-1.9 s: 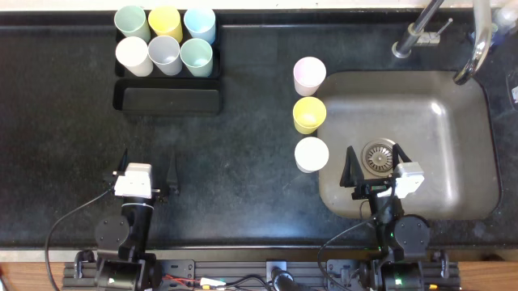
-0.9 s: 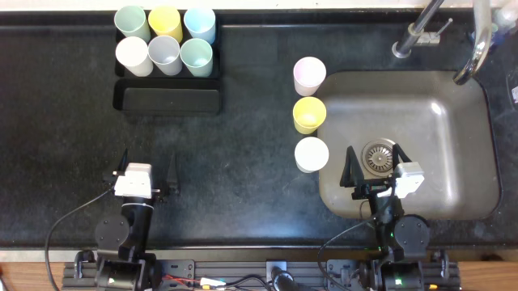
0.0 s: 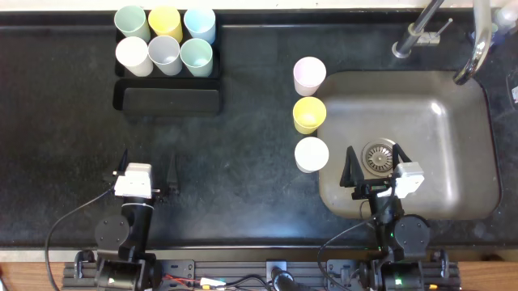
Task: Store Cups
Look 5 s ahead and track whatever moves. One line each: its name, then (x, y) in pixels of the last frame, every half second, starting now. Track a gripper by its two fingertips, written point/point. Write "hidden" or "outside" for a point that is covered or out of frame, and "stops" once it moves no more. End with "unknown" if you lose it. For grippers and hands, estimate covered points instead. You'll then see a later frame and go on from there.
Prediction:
pink cup: (309, 76) (309, 76) (309, 76) (309, 76) (309, 76) (309, 76) (294, 69) (217, 29) (112, 100) (125, 95) (123, 86)
robot's left gripper: (126, 146)/(171, 150) (132, 121)/(178, 133) outside/(281, 4) (259, 52)/(298, 47) (274, 69)/(312, 65) (270, 78)/(306, 74) (287, 70)/(287, 70) (185, 32)/(186, 32) (96, 111)/(97, 110) (109, 105)/(110, 105) (104, 89)/(104, 89)

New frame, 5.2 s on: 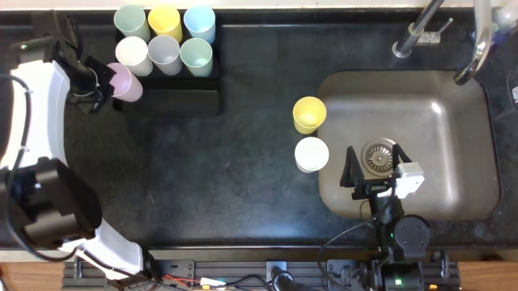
yellow cup: (309, 115) (309, 115) (309, 115) (309, 115) (309, 115) (309, 115) (285, 105) (246, 87) (206, 70) (189, 76) (171, 81)
robot's left gripper: (107, 93)/(107, 92) (112, 98)/(112, 97) (109, 105)/(123, 85) (98, 96)/(121, 60) (241, 92)/(283, 87) (266, 112)/(305, 110) (270, 116)/(308, 113) (285, 108)/(286, 108) (187, 76)/(187, 75) (153, 91)/(153, 90) (148, 96)/(149, 95)

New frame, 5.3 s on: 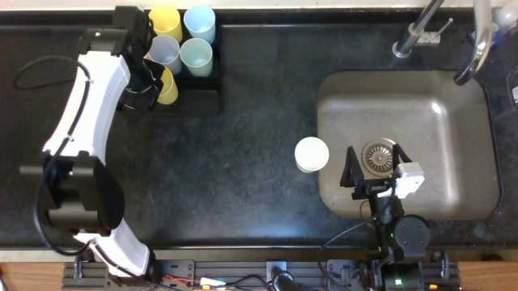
robot's left gripper: (151, 96)/(152, 94) (154, 99)/(155, 98) (149, 116)/(161, 81) (95, 138)/(132, 106) (100, 125)/(152, 129) (123, 146)/(168, 150) stops
robot's right gripper: (352, 148)/(396, 146) (352, 148)/(396, 146) (352, 148)/(396, 146) (353, 148)/(396, 146) (353, 148)/(397, 146) (353, 148)/(397, 146) (353, 148)/(397, 146) (353, 148)/(397, 146) (353, 148)/(397, 146) (368, 140)/(421, 141) (333, 160)/(374, 146)

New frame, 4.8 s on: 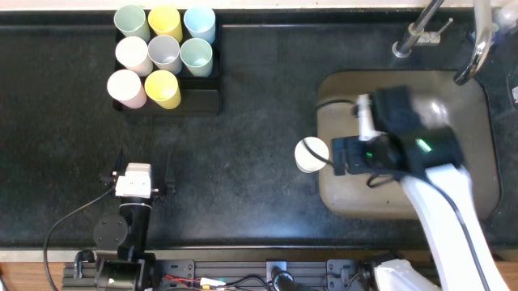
white cup: (312, 154) (312, 154) (312, 154) (312, 154) (297, 128) (241, 87) (200, 79) (201, 85) (203, 92) stops
robot's right gripper: (340, 161)/(385, 152) (323, 162)/(359, 144) (323, 159)/(358, 142) (321, 156)/(354, 139) (332, 141)/(332, 141) (242, 67)/(242, 67) (219, 75)/(219, 75) (217, 79)/(217, 79) (218, 85)/(218, 85) (220, 88)/(220, 88) (211, 98)/(228, 76)

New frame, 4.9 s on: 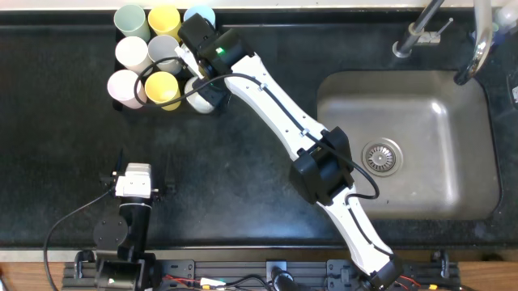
robot's right gripper: (213, 96)/(225, 81) (211, 92)/(235, 62) (277, 21)/(326, 1) (395, 93)/(451, 103) (379, 132)/(424, 141) (375, 144)/(418, 154) (381, 143)/(423, 152) (370, 144)/(415, 149) stops

